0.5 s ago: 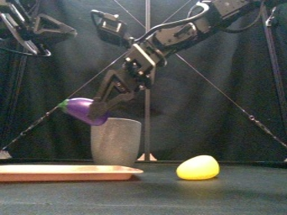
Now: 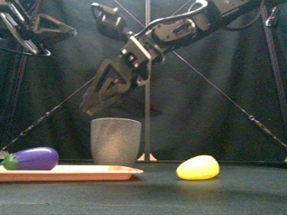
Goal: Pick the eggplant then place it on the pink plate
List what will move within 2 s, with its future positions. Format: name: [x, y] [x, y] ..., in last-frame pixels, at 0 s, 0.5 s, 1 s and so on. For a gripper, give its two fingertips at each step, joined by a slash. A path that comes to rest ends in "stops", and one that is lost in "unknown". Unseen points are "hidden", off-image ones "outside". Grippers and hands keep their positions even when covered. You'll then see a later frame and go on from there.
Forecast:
purple eggplant: [32, 159] [26, 158] [48, 160] [47, 160] [45, 159]
right gripper: [81, 109]/[88, 114] [139, 25]/[138, 41] [209, 6]/[201, 24] [223, 10]/[214, 29] [234, 14]/[223, 32]

